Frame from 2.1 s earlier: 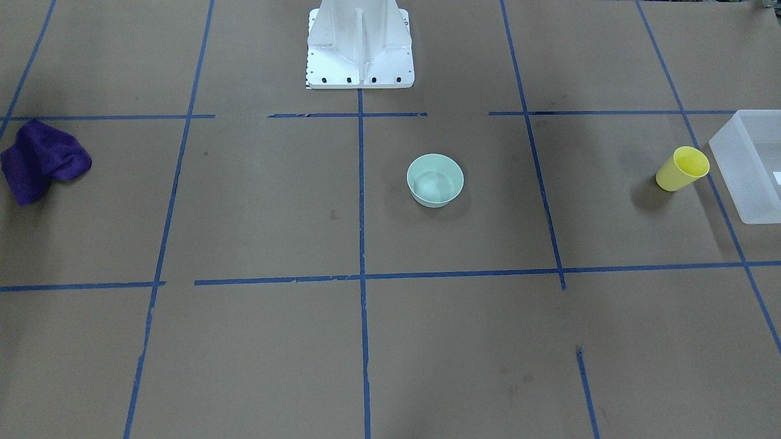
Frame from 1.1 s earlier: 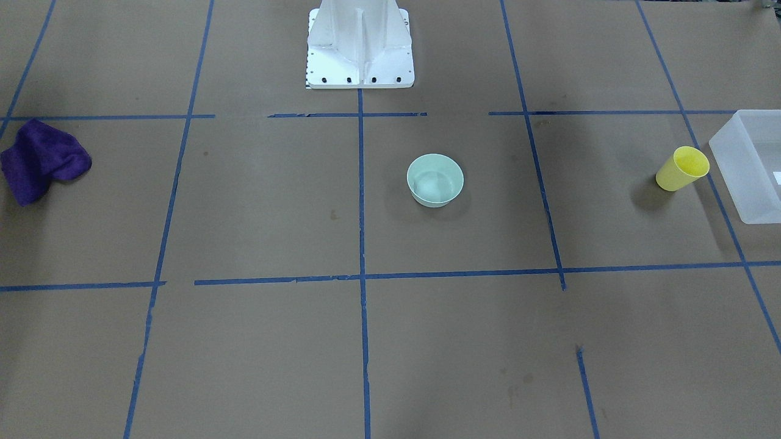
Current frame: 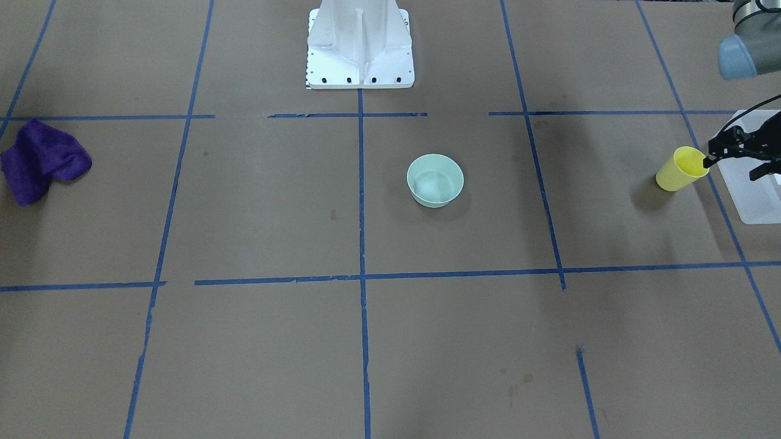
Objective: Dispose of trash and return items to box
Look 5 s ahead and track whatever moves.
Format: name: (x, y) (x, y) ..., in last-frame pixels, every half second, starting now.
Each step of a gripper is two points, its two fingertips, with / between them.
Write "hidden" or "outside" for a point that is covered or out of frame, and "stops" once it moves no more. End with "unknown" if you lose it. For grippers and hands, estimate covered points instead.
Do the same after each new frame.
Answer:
yellow cup: (681, 169) (681, 169) (681, 169) (681, 169) (681, 169) (698, 168) (715, 166) hidden hidden hidden hidden
robot's left gripper: (745, 170)/(703, 157) (743, 163)/(703, 152) (739, 172)/(699, 159) (726, 177)/(688, 164) (709, 180)/(684, 171) (693, 177)/(691, 176) (703, 175)/(702, 174) outside outside outside outside
robot's right gripper: outside outside outside outside outside outside outside (2, 211)/outside (39, 207)/outside (38, 202)/outside (37, 200)/outside

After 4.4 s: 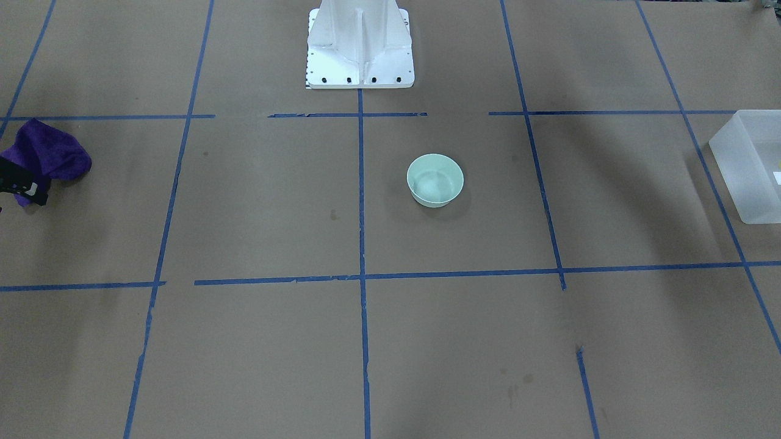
purple cloth: (43, 160) (43, 160) (43, 160) (43, 160) (43, 160) (43, 160) (30, 163) (15, 167) (5, 169) hidden hidden
robot's left gripper: outside outside outside outside (742, 204)/(702, 201) (647, 197)/(608, 195) (558, 183)/(522, 185) (502, 175)/(466, 177) (480, 180)/(447, 181) (464, 175)/(441, 175) (452, 181)/(450, 181)
robot's right gripper: (38, 203)/outside (37, 200)/outside (37, 192)/outside (25, 157)/outside (26, 143)/outside (42, 142)/(1, 141) (39, 143)/(26, 142) (14, 142)/(12, 142) outside outside outside

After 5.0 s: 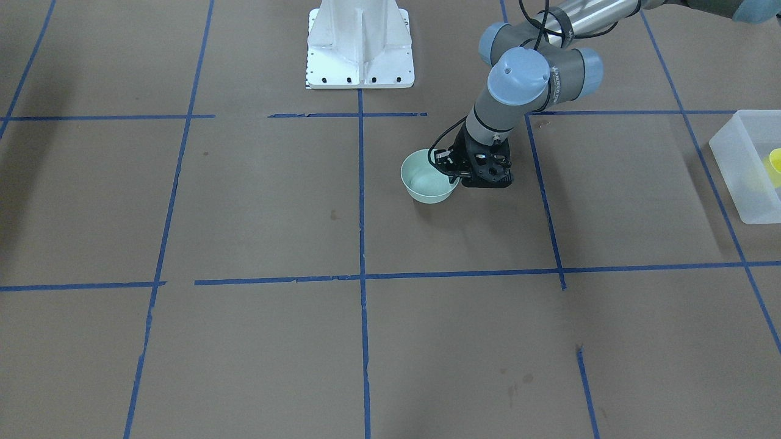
mint green bowl: (430, 176) (555, 185) (680, 195) hidden hidden hidden hidden hidden hidden hidden hidden
robot's left gripper: (452, 181)/(450, 181) (503, 200)/(502, 200) (688, 215)/(686, 215) outside outside outside outside outside outside outside outside/(773, 142)

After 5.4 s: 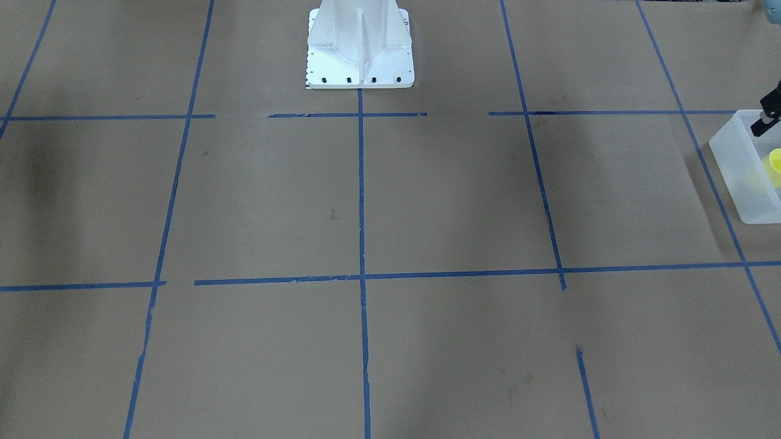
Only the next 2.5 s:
robot's left gripper: outside/(756, 132) outside outside outside outside outside

